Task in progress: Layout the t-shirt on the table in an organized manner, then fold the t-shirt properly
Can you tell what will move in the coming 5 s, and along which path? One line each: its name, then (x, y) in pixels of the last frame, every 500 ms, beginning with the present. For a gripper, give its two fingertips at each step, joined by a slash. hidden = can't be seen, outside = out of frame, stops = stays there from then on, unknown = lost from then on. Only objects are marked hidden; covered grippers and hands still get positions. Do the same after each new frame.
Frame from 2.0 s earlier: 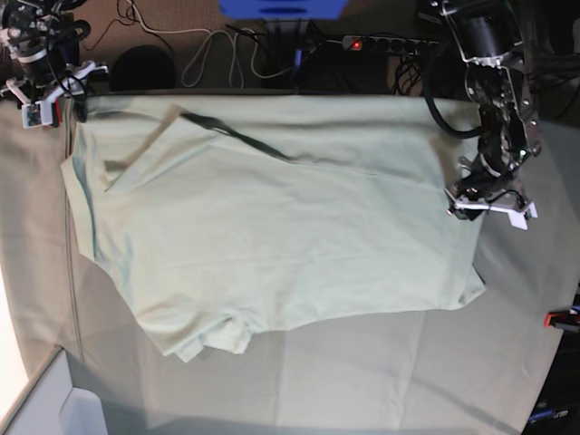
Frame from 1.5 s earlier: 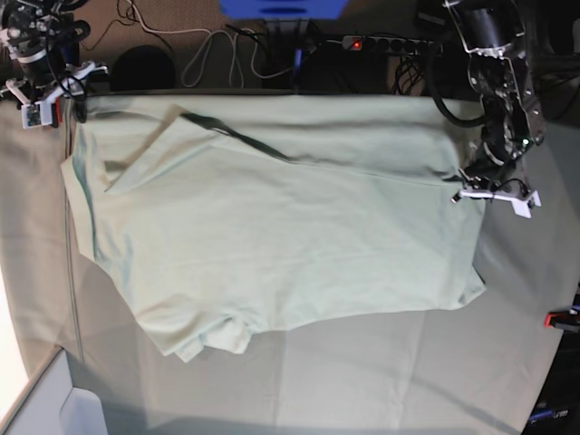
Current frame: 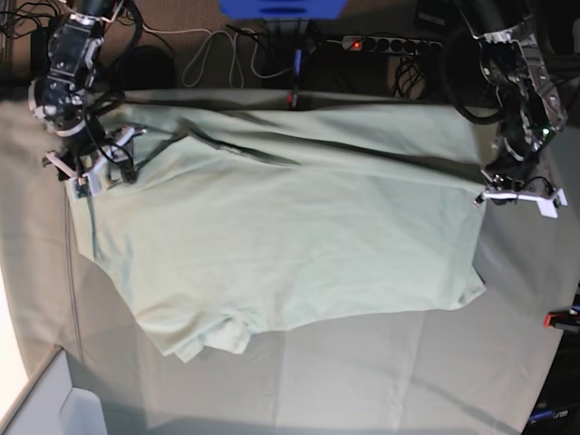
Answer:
pale green t-shirt: (269, 215) (269, 215) (269, 215) (269, 215) (269, 215) (269, 215) (270, 216) (272, 221) (274, 224) stops
robot's left gripper: (498, 197)/(497, 198) (498, 197)/(497, 198) (498, 197)/(497, 198) (497, 198)/(496, 199) (497, 198)/(496, 199) (497, 198)/(496, 199) (497, 198)/(496, 199) (497, 198)/(496, 199) (497, 198)/(497, 199) (501, 222)/(500, 223) (501, 175)/(477, 193)
robot's right gripper: (129, 178)/(100, 185) (124, 182)/(104, 187) (113, 197)/(111, 197) (106, 222)/(104, 222) (121, 197)/(93, 203) (130, 185)/(111, 189) (106, 213)/(105, 213) (101, 236)/(100, 236) (115, 264)/(114, 264) (119, 252)/(118, 253) (116, 232)/(94, 238)

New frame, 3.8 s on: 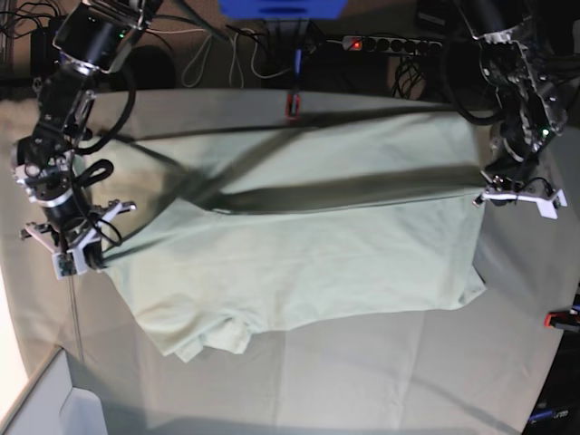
robot's left gripper: (497, 198)/(497, 199) (498, 204)/(497, 205) (498, 211)/(480, 226) (497, 136)/(476, 157) (492, 130)/(479, 143) (501, 143)/(499, 144) (503, 144)/(502, 145) (504, 140)/(503, 142) (510, 140)/(509, 141) (510, 140)/(509, 141) (516, 135)/(515, 137)
robot's right gripper: (100, 260)/(99, 260) (122, 252)/(121, 253) (124, 238)/(103, 244) (111, 218)/(89, 225) (115, 201)/(93, 208) (106, 156)/(84, 162) (108, 134)/(87, 141) (84, 154)/(82, 155) (78, 141)/(76, 141) (86, 128)/(79, 131) (67, 142)/(45, 149)

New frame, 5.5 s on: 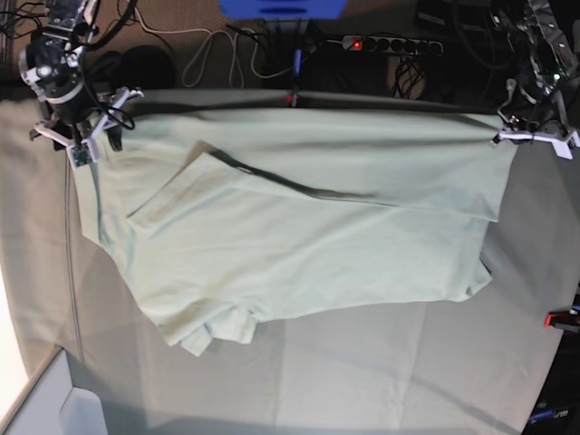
robot's left gripper: (517, 136)/(516, 137) (517, 136)/(516, 137) (530, 141)/(515, 155) (542, 245)/(526, 266) (507, 279)/(491, 299) (494, 267)/(476, 284) (497, 266)/(479, 283) (491, 269)/(491, 270) (498, 308)/(498, 308) (499, 297)/(499, 298) (496, 281)/(495, 282)
robot's right gripper: (118, 145)/(96, 153) (105, 128)/(85, 135) (114, 155)/(91, 163) (135, 170)/(112, 178) (113, 164)/(90, 171) (99, 173)/(76, 181) (100, 172)/(78, 179) (101, 165)/(78, 173) (101, 166)/(79, 174) (99, 206)/(76, 213) (148, 299)/(128, 305)

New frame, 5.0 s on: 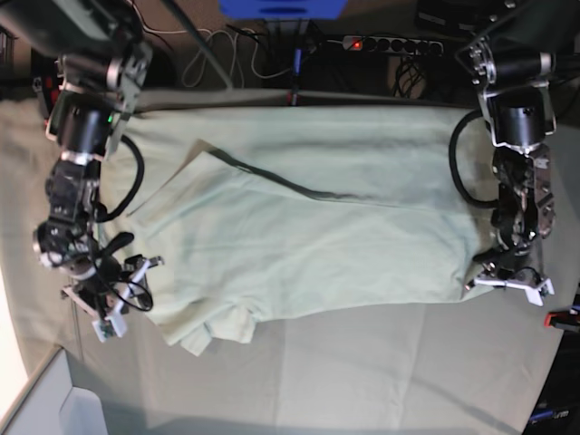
pale green t-shirt: (281, 209) (281, 209) (281, 209) (281, 209) (281, 207) (280, 200) (279, 194) (277, 187) stops
robot's left gripper: (496, 281)/(495, 282) (502, 281)/(502, 281) (501, 280)/(501, 280) (501, 280)/(501, 280) (501, 275)/(501, 276) (507, 285)/(507, 285) (522, 248)/(522, 248) (514, 202)/(514, 203) stops
robot's right gripper: (148, 299)/(128, 305) (151, 292)/(125, 295) (137, 283)/(108, 283) (154, 276)/(125, 280) (146, 279)/(144, 280) (131, 287)/(129, 287) (107, 261)/(105, 261) (100, 232)/(98, 232) (95, 256)/(67, 255) (158, 291)/(131, 300) (165, 300)/(138, 305)

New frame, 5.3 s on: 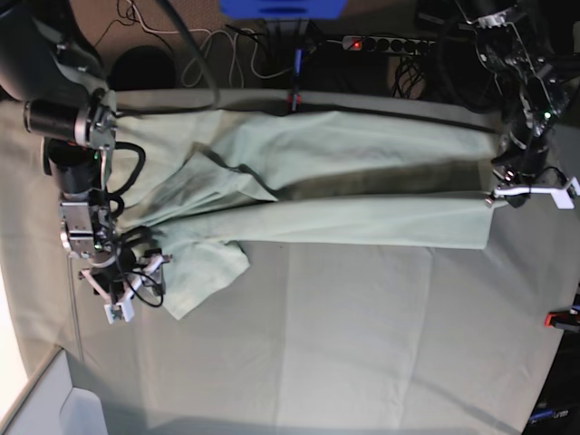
pale green t-shirt: (276, 188) (277, 188) (270, 202) (289, 220) (287, 216) (285, 199) (280, 185) stops
robot's left gripper: (515, 201)/(515, 201) (515, 201)/(515, 201) (519, 223)/(519, 224) (523, 318)/(523, 318) (517, 301)/(517, 302) (534, 275)/(534, 275) (532, 248)/(532, 248) (522, 239)/(522, 240) (519, 239)/(519, 239) (519, 220)/(519, 220) (508, 191)/(508, 191)
robot's right gripper: (159, 287)/(133, 291) (166, 285)/(165, 285) (142, 330)/(141, 331) (129, 339)/(128, 340) (115, 321)/(114, 321) (111, 275)/(110, 275) (109, 214)/(107, 214) (112, 181)/(110, 181) (122, 155)/(121, 155) (124, 146)/(123, 146) (103, 147)/(101, 147)

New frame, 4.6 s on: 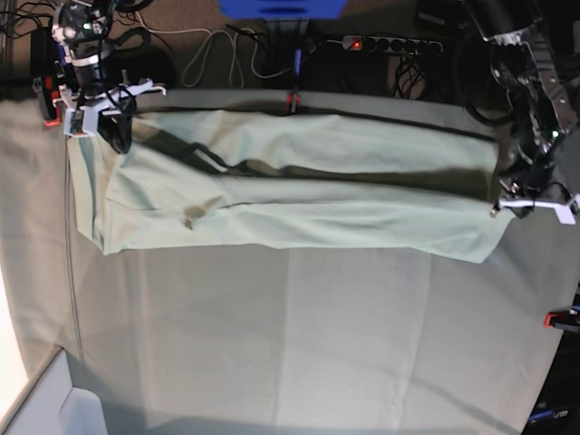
pale green t-shirt: (281, 184) (280, 182) (278, 179) (278, 179) (278, 179) (278, 179) (277, 180) (273, 185) (244, 183) (226, 181) (221, 180)
robot's left gripper: (519, 211)/(518, 211) (508, 192)/(508, 192) (507, 191)/(507, 191) (548, 200)/(533, 219) (516, 193)/(505, 213) (495, 194)/(482, 213) (474, 202)/(472, 204) (480, 247)/(477, 248) (331, 230)/(327, 230) (256, 228)/(252, 227) (242, 208)/(239, 207)
robot's right gripper: (123, 147)/(122, 147) (106, 142)/(105, 142) (119, 142)/(117, 142) (107, 157)/(86, 157) (156, 169)/(135, 172) (157, 169)/(136, 172) (157, 167)/(136, 170) (156, 170)/(135, 173) (132, 182)/(111, 184) (125, 182)/(105, 184) (122, 182)/(101, 184)

